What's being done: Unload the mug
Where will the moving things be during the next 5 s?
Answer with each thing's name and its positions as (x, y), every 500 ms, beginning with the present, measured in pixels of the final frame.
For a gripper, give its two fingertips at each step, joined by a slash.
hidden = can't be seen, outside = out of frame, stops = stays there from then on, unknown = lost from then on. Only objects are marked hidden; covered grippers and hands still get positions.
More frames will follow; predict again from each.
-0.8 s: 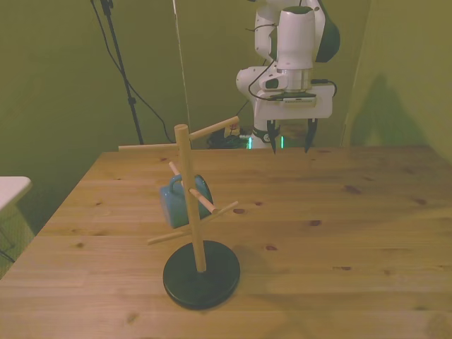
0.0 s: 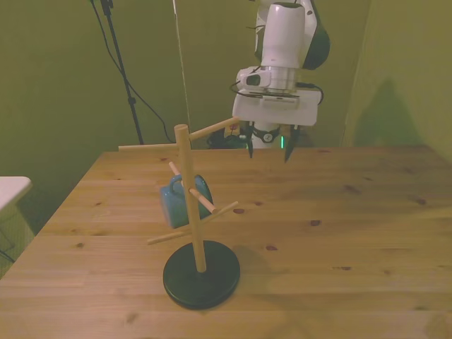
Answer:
blue mug: (186, 201) (186, 201) (186, 201) (186, 201) (186, 201) (185, 201) (184, 202) (184, 202) (186, 193) (188, 182) (197, 167)
gripper: (254, 156)/(285, 158) (229, 157)/(262, 170) (214, 161)/(245, 183) (193, 168)/(221, 192) (175, 174)/(200, 200) (163, 173)/(186, 200) (164, 183)/(181, 203) (169, 188)/(175, 195) (175, 186)/(175, 186) (178, 173)/(178, 173) (181, 159)/(181, 159)

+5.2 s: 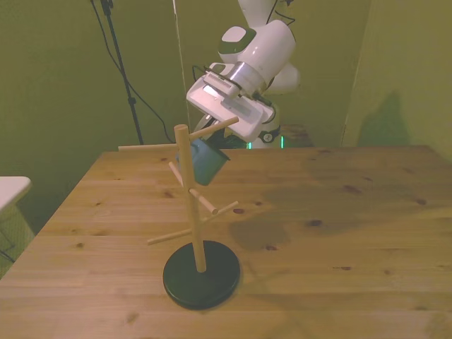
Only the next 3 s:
blue mug: (202, 162) (297, 164) (338, 170) (326, 189) (317, 202) stops
gripper: (191, 154)/(191, 154) (281, 161)/(281, 161) (318, 174)/(318, 174) (307, 191)/(307, 191) (300, 201)/(300, 201) stops

